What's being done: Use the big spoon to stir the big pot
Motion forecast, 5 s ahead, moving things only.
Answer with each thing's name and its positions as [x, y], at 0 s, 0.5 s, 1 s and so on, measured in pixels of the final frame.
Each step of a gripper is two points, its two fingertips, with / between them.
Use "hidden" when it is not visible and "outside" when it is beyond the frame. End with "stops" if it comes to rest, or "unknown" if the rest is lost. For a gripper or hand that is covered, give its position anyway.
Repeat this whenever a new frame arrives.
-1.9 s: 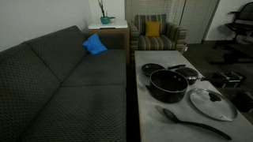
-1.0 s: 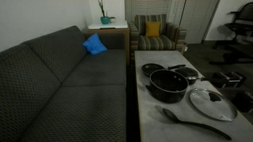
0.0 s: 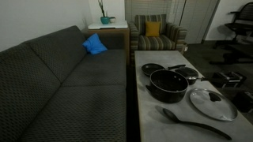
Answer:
gripper: outside outside outside outside [251, 60]/[247, 67] [250, 61]/[246, 68] [236, 73]/[236, 81] [226, 89]/[230, 99] [225, 89]/[230, 100] [223, 109]/[232, 125] [225, 119]/[233, 136]

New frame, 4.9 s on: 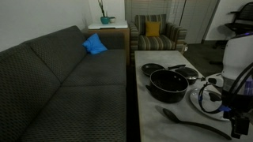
gripper: [226, 118]/[235, 136] [221, 117]/[228, 134] [215, 122]/[223, 140] [210, 120]/[214, 136] [209, 120]/[214, 135] [209, 120]/[213, 135] [209, 120]/[212, 136] [208, 123]/[210, 140] [207, 125]/[209, 140] [207, 125]/[209, 140] [207, 124]/[209, 137]

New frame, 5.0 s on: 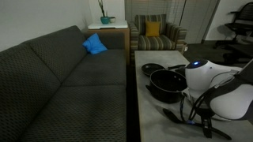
big black spoon: [196, 124] [196, 121] [197, 121] [198, 122] [198, 123] [197, 119] [198, 106] [201, 89] [201, 78] [194, 82] [187, 87]
gripper: [207, 124]/[209, 137] [208, 125]/[208, 129] [208, 125]/[208, 129] [208, 125]/[209, 129] [210, 127]/[211, 132] [209, 123]/[210, 128] [211, 112]/[212, 117] [214, 94]/[215, 98] [220, 80]/[222, 83] [205, 83]/[206, 86] [198, 89]/[198, 93]

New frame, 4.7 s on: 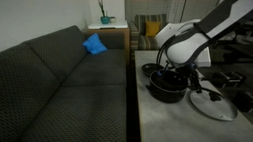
big black spoon: [190, 87] [184, 86] [180, 86] [178, 86] stops
gripper: [199, 89]/[200, 92] [198, 86]/[198, 90] [198, 82]/[196, 91] [195, 80]/[192, 93] [173, 79]/[169, 90] [171, 78]/[168, 89] [173, 77]/[168, 88] [180, 79]/[174, 90] [173, 75]/[167, 86] [173, 58]/[167, 69] [182, 63]/[177, 72]

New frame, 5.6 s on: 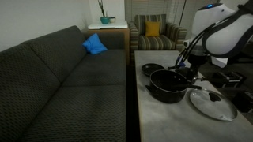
big black spoon: [178, 86] [178, 86] [178, 86] [178, 86] [178, 86] [178, 86] [178, 85] [178, 84] [179, 82] [184, 79] [188, 77]
gripper: [194, 74]/[189, 84] [193, 76]/[189, 85] [195, 78]/[193, 88] [192, 86]/[194, 96] [193, 89]/[194, 99] [197, 82]/[196, 91] [196, 84]/[196, 91] [196, 87]/[196, 90] [197, 82]/[197, 85] [202, 69]/[201, 72] [213, 63]/[213, 66]

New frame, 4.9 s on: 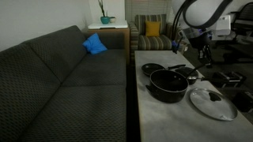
big black spoon: [188, 76] [187, 79] [182, 80] [177, 81] [174, 79] [171, 77] [171, 76] [173, 74] [177, 72] [185, 72] [188, 73]
gripper: [210, 64]/[210, 67] [211, 66]/[211, 69] [199, 71]/[200, 74] [194, 72]/[195, 75] [188, 71]/[189, 74] [185, 68]/[186, 71] [184, 66]/[184, 69] [185, 64]/[186, 67] [191, 62]/[192, 65] [201, 61]/[202, 64] [207, 63]/[208, 66]

